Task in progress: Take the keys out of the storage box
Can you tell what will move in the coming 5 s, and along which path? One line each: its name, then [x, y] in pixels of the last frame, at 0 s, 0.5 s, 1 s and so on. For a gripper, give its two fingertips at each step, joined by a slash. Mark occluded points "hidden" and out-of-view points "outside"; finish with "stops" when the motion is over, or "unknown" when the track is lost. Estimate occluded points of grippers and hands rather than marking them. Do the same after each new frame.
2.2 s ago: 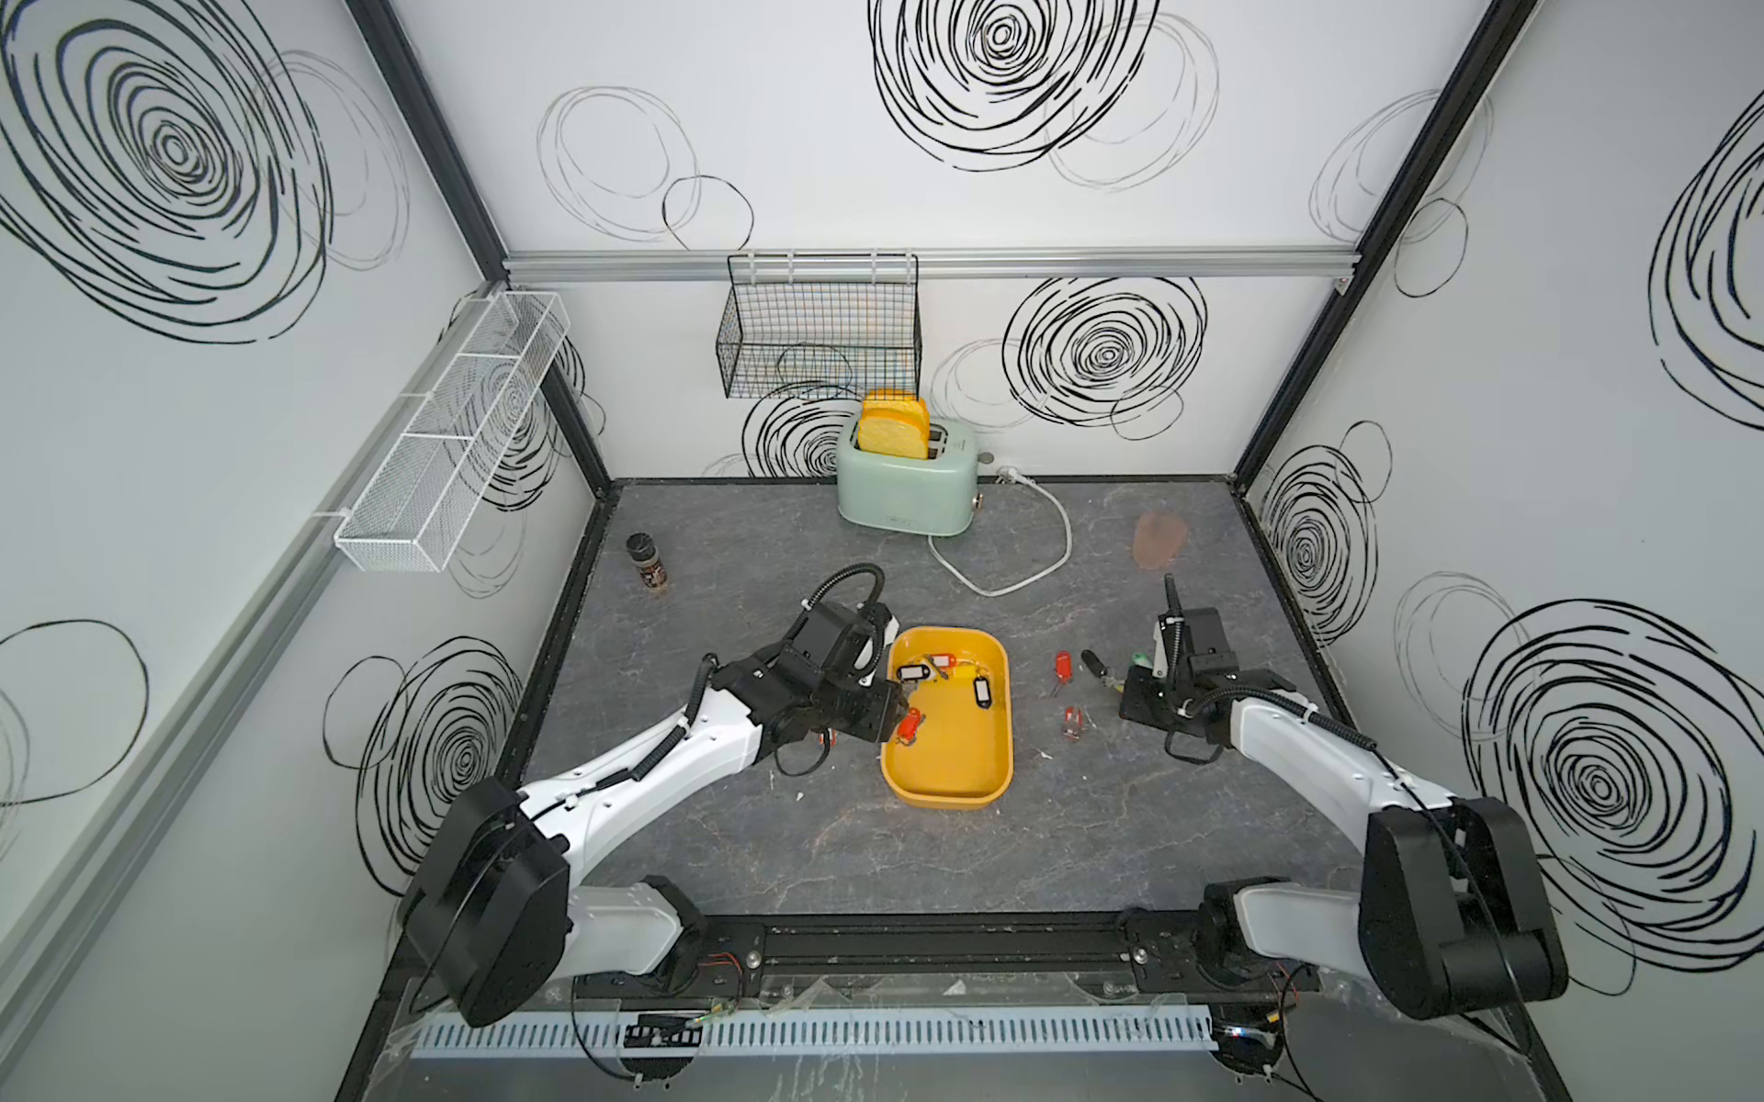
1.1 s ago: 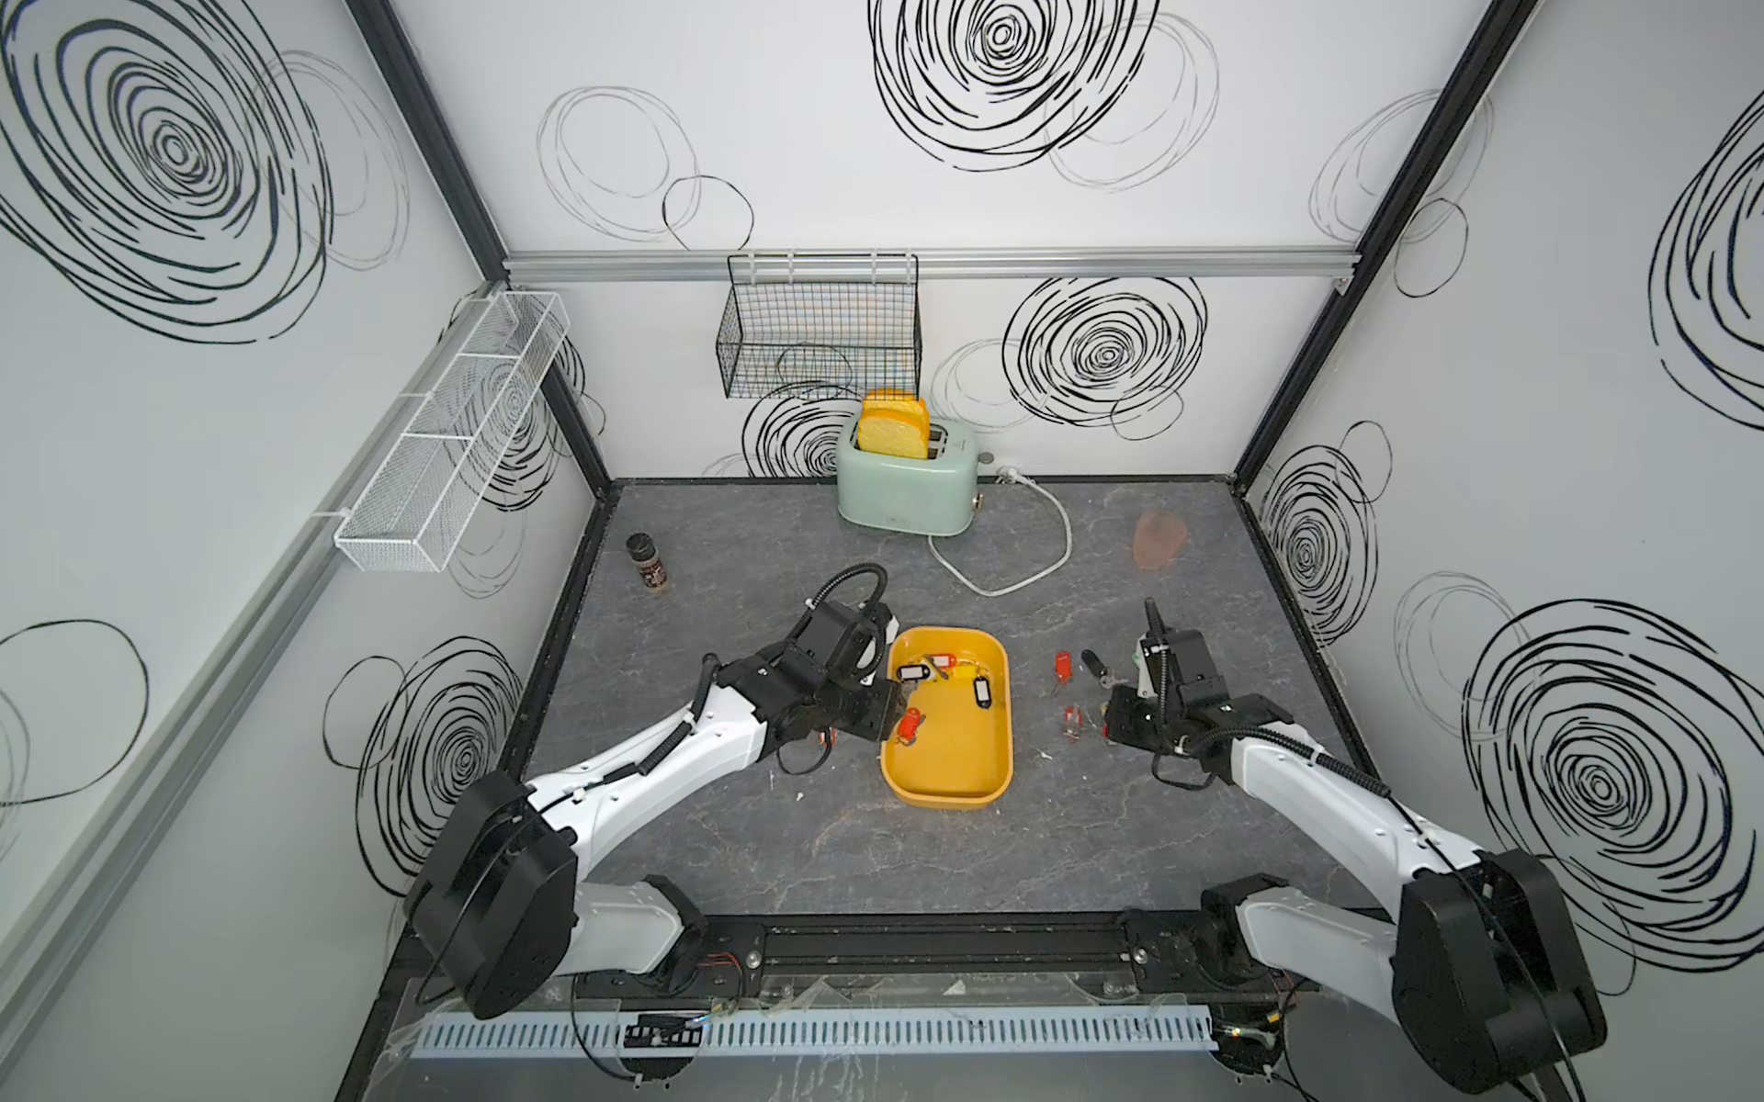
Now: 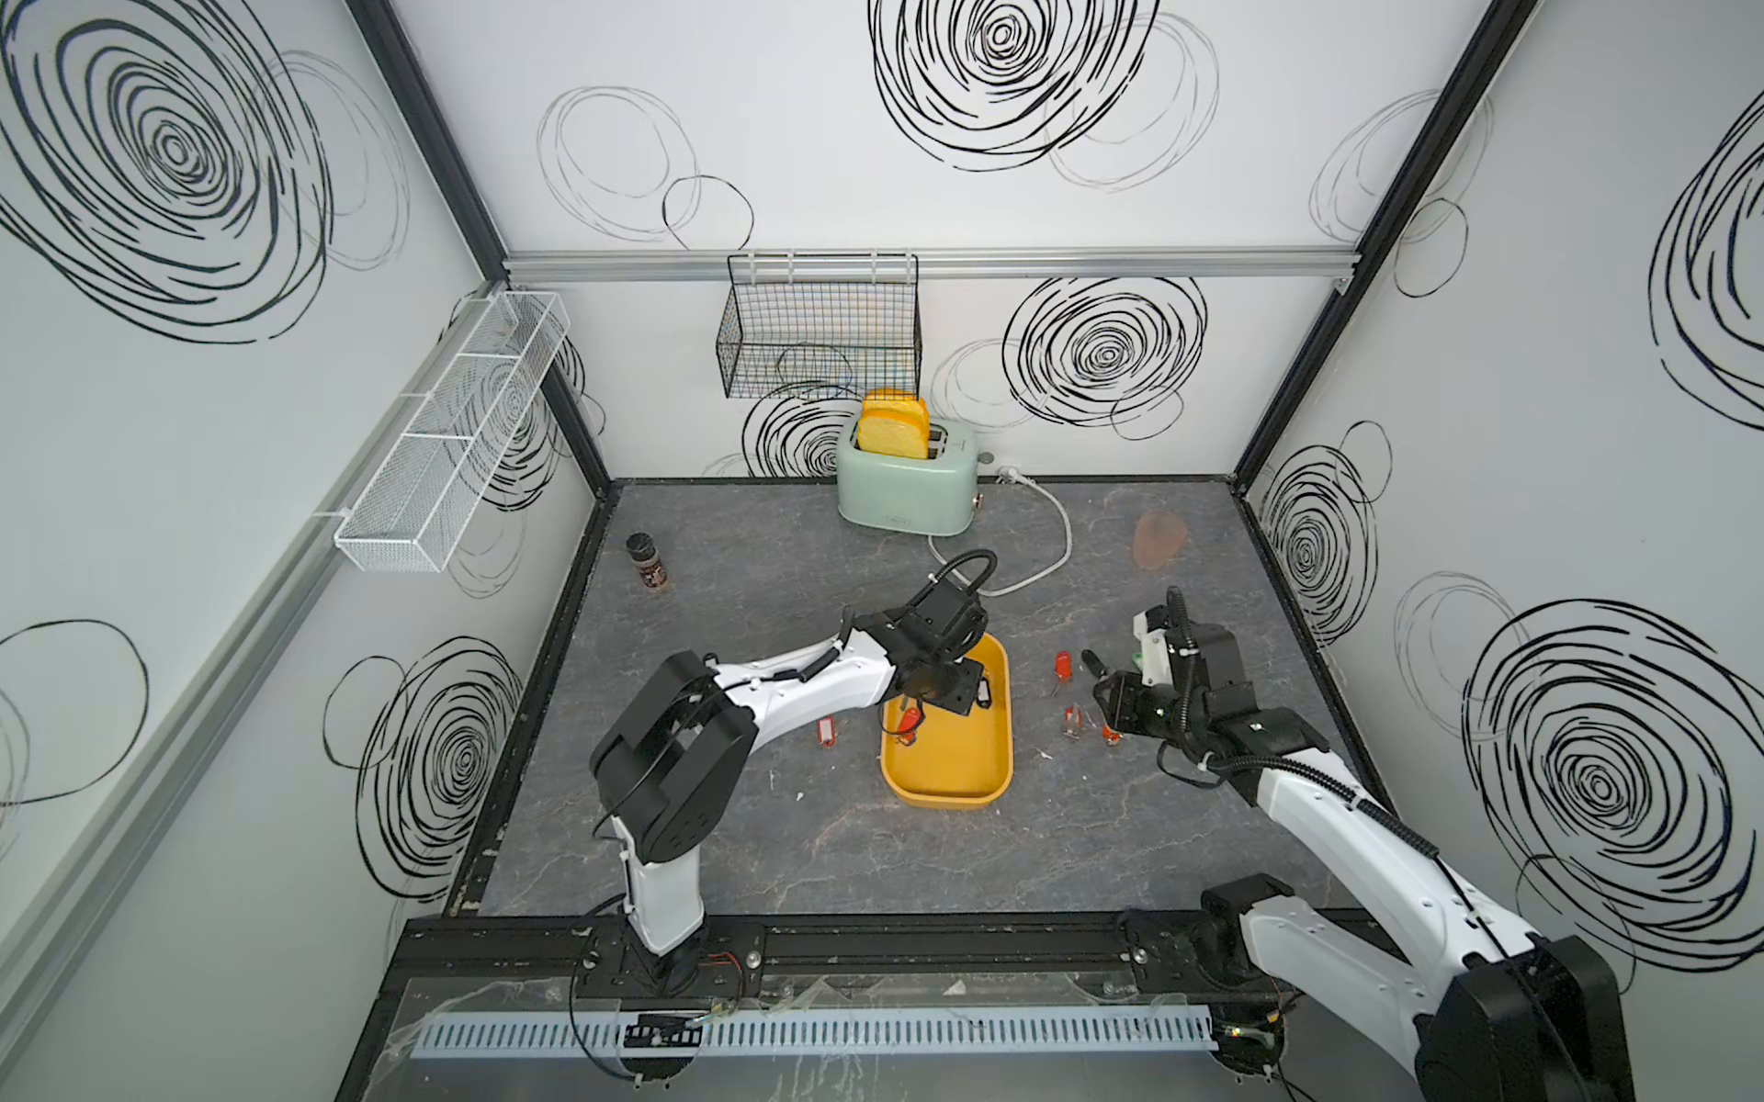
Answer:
left gripper: [965, 700]/[981, 680] [973, 683]/[992, 675] [969, 678]/[990, 674] [965, 672]/[987, 672] [967, 673]/[986, 673] [970, 675]/[984, 675] [973, 675]/[981, 675] [973, 676]/[981, 676] [973, 677]/[981, 677] [959, 677]/[967, 676] [925, 675]/[931, 670]

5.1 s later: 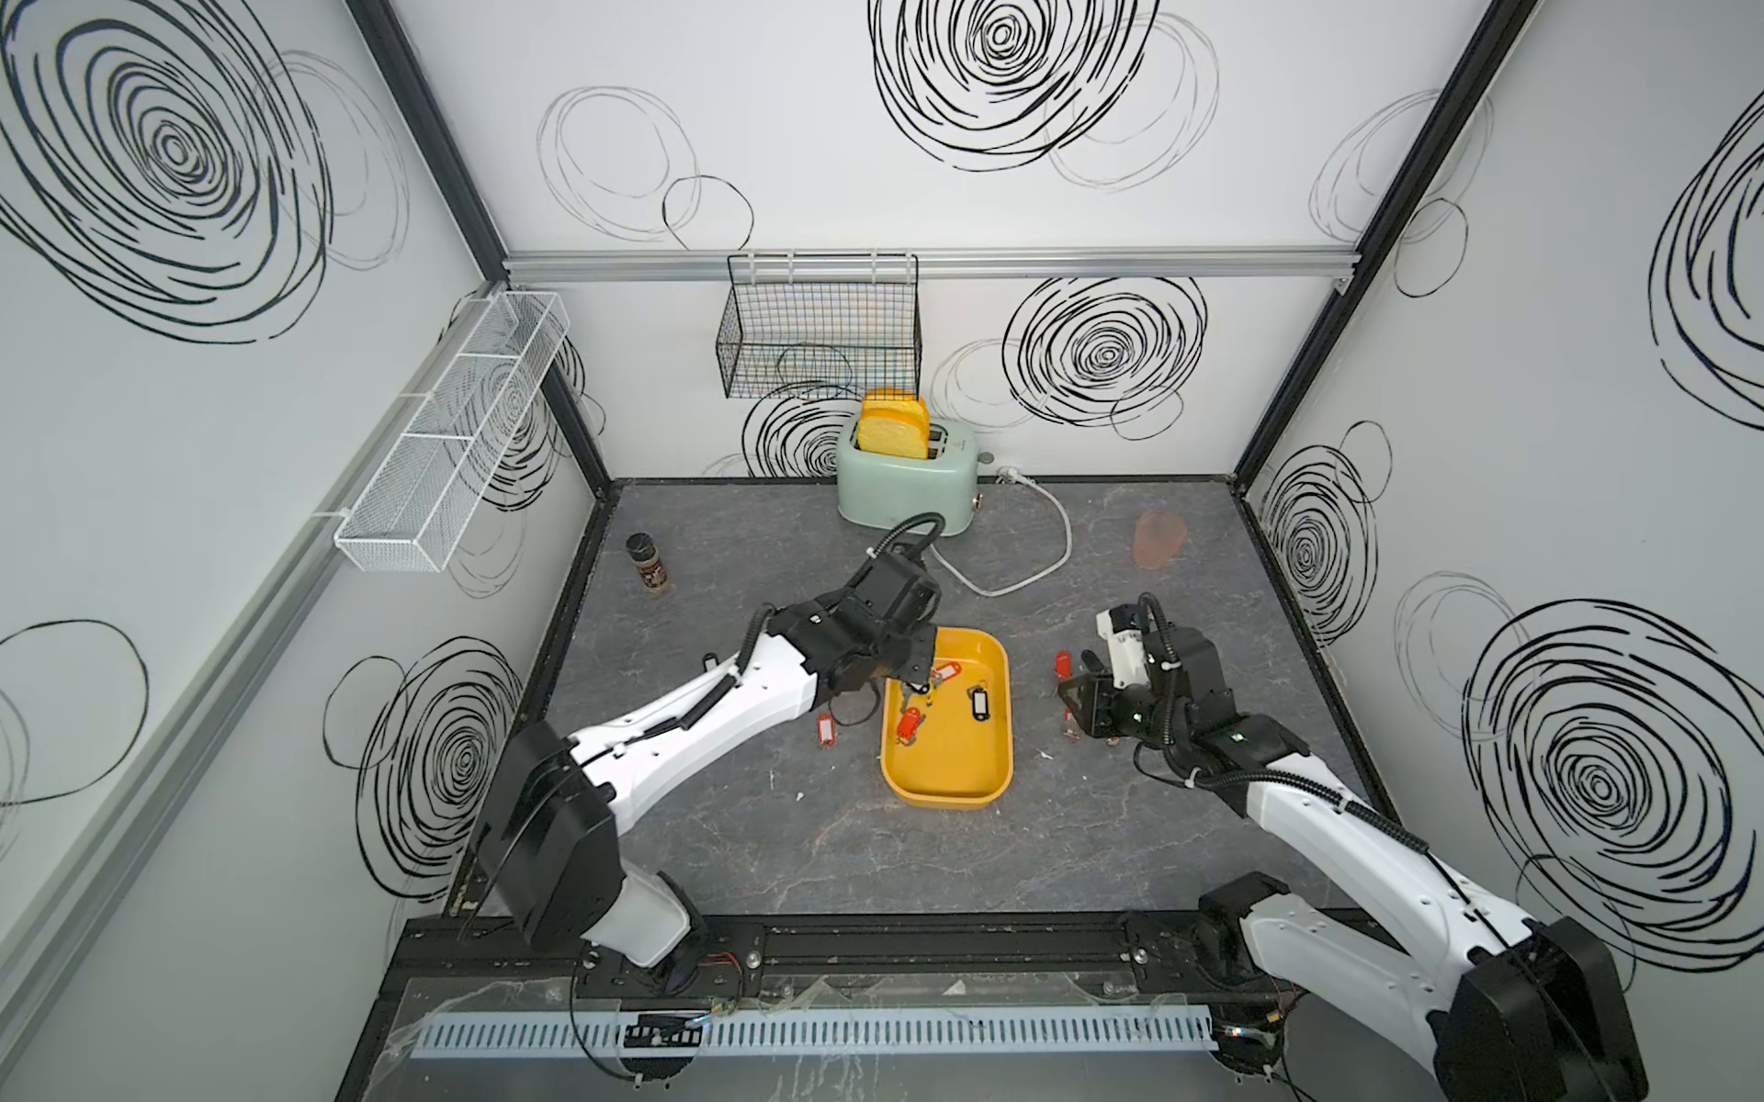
left gripper: [921, 675]/[926, 669] [777, 694]/[784, 691] [758, 722]/[770, 718] [766, 742]/[782, 737] [808, 730]/[829, 718] [876, 716]/[896, 700] [944, 701]/[963, 682] [949, 693]/[968, 680] stops

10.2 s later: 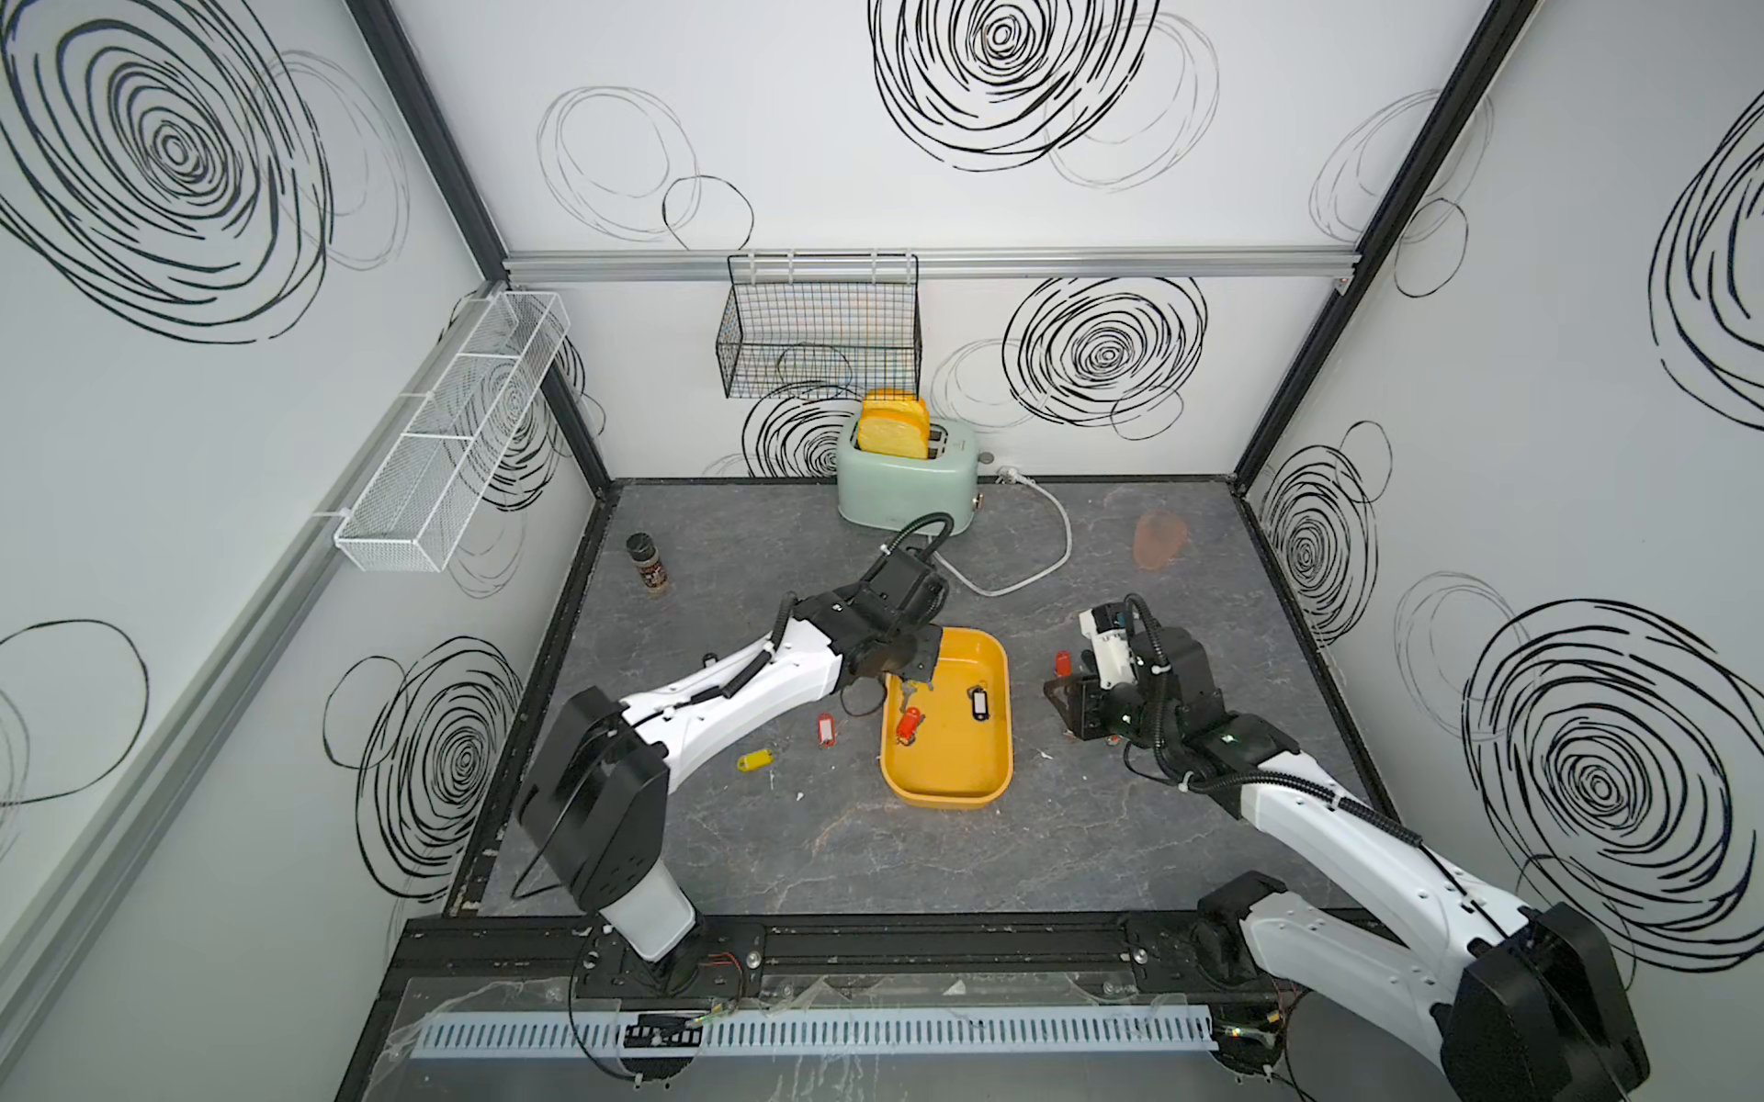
left gripper: [921, 675]/[929, 669] [755, 686]/[763, 680] [703, 725]/[711, 719] [711, 728]/[722, 719] [724, 733]/[737, 719] [737, 738]/[753, 719] [771, 735]/[779, 712] [796, 730]/[798, 705] stops
right gripper: [1050, 705]/[1042, 686] [1047, 705]/[1039, 686] [1047, 705]/[1039, 686] [1044, 703]/[1035, 684] [1038, 700]/[1029, 681] [1032, 697]/[1023, 678] [985, 685]/[977, 666] [945, 682]/[937, 662] [912, 689]/[901, 669] stops

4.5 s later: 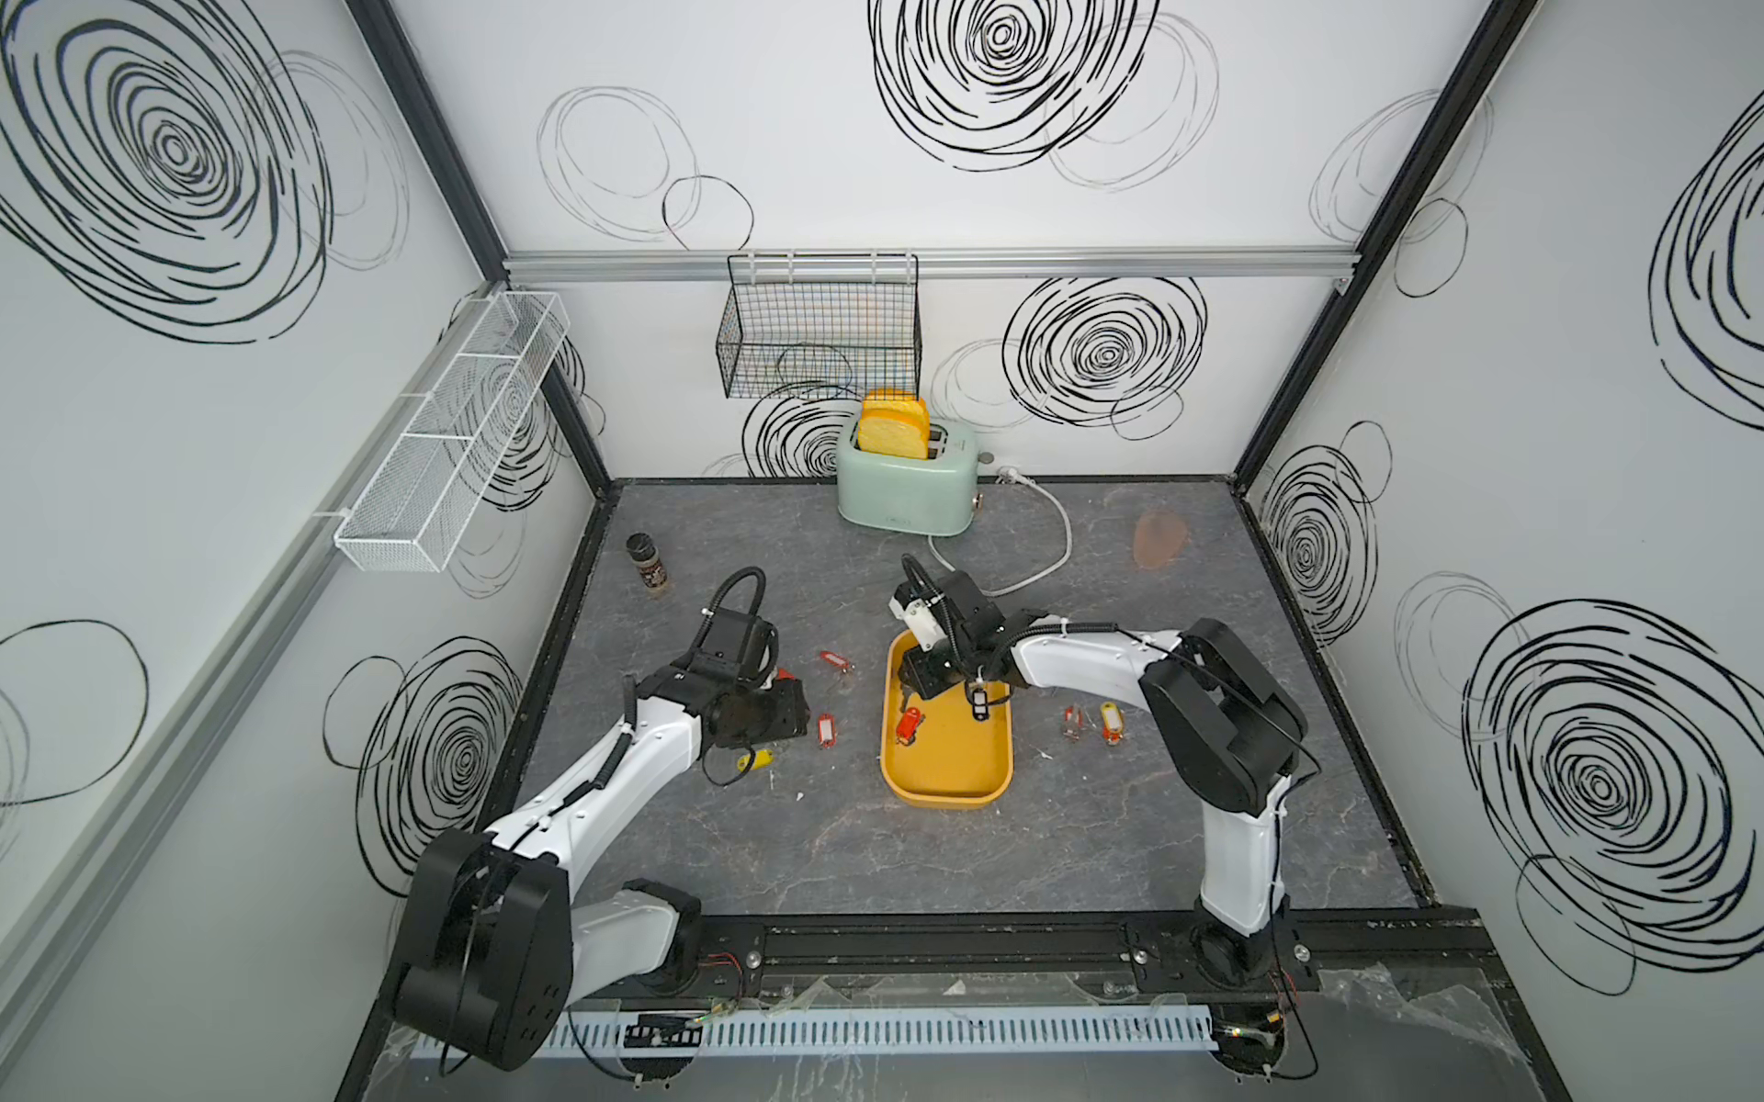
left gripper: [805, 730]/[805, 705] [805, 730]/[805, 705] [805, 730]/[805, 705] [835, 731]/[838, 707] [892, 732]/[901, 710] [928, 737]/[941, 717] [940, 741]/[954, 722] [940, 741]/[954, 722] [932, 741]/[943, 722] [899, 725]/[907, 703] [872, 707]/[877, 683]
right gripper: [912, 686]/[901, 669] [910, 683]/[901, 672] [911, 677]/[905, 670] [954, 670]/[950, 664] [1033, 666]/[1031, 658] [1115, 683]/[1115, 675] [1158, 713]/[1158, 704] [1147, 730]/[1147, 714] [1119, 697]/[1125, 678] [1053, 675]/[1047, 656] [981, 673]/[973, 654]

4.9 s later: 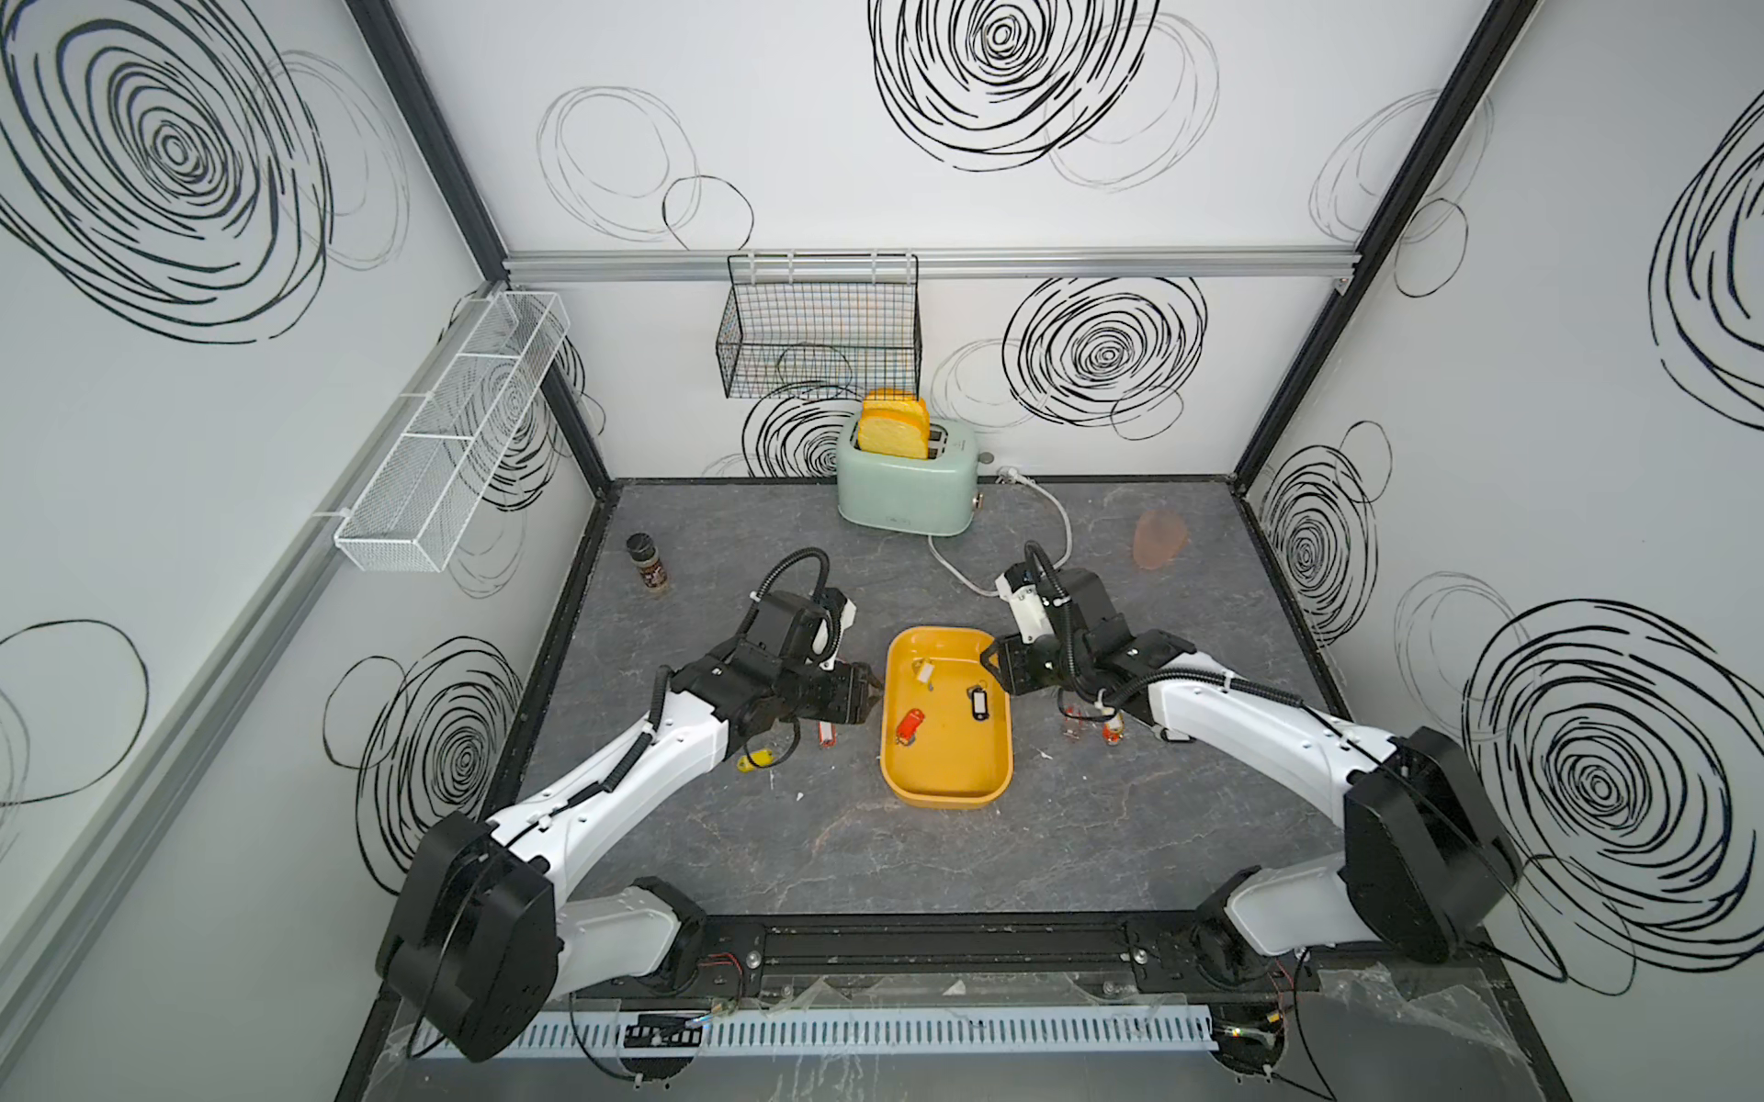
key with pale yellow tag: [923, 672] [923, 672] [923, 672] hidden hidden hidden hidden hidden hidden [1069, 799] [1069, 803]
left gripper: [874, 708]/[879, 683] [865, 703]/[870, 681] [858, 703]/[864, 683] [855, 705]/[861, 685] [853, 707]/[859, 687] [852, 708]/[857, 689] [856, 710]/[862, 691] [893, 727]/[901, 708] [912, 733]/[921, 714] stops
right gripper: [989, 672]/[981, 653] [948, 677]/[940, 660] [929, 673]/[921, 657] [924, 674]/[913, 658] [919, 674]/[911, 661] [917, 671]/[911, 662] [944, 660]/[939, 654] [1029, 666]/[1029, 658] [1072, 730]/[1072, 722] [1074, 782]/[1074, 773] [1075, 805]/[1075, 791]

